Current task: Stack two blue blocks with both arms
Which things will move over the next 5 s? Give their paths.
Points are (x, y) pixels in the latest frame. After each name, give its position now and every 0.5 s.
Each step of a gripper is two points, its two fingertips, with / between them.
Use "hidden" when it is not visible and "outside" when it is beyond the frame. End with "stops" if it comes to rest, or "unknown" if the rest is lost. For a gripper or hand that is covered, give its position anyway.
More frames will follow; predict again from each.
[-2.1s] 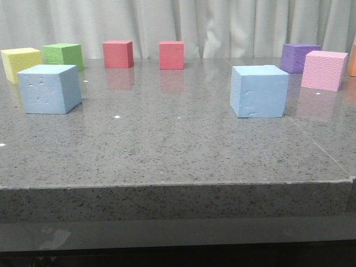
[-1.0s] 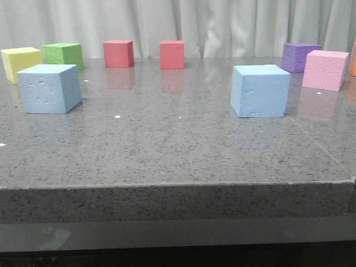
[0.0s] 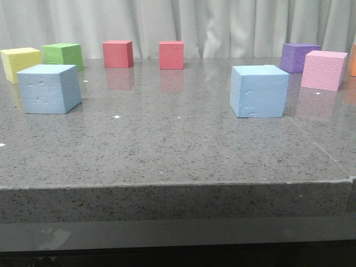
light blue foam block: (260, 91) (260, 91) (260, 91) (260, 91) (260, 91) (260, 91) (260, 91) (254, 71) (243, 43) (193, 73) (180, 92)
robot's right gripper: outside outside outside outside outside (251, 34)/(295, 43) (227, 50)/(267, 60) (227, 65)/(261, 73) (206, 17)/(231, 20) (162, 44)/(165, 38) (156, 74)/(160, 65)

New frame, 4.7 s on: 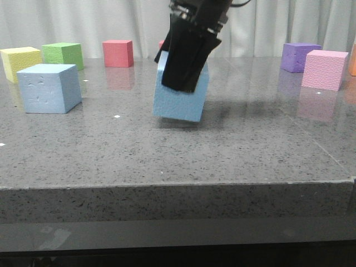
light blue foam block: (181, 87) (179, 94) (176, 100) stops
light blue foam block: (50, 88) (50, 88) (50, 88) (50, 88) (50, 88) (50, 88) (50, 88) (50, 88) (63, 58) (124, 18) (179, 15)
robot's left gripper: outside outside outside outside outside outside (17, 12)/(62, 12) (43, 61)/(84, 63) (54, 43)/(84, 44) outside outside
robot's right gripper: (158, 65)/(161, 58) (155, 71)/(160, 63) outside outside outside stops

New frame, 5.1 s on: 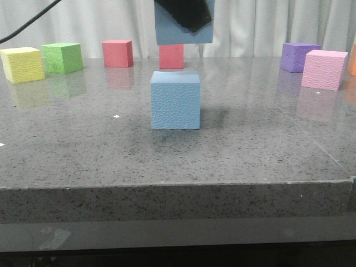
light blue foam block: (184, 17) (172, 19) (176, 48) (176, 54) stops
robot's left gripper: outside outside (188, 16)/(190, 27) (183, 6)/(185, 19) outside outside outside outside outside outside outside

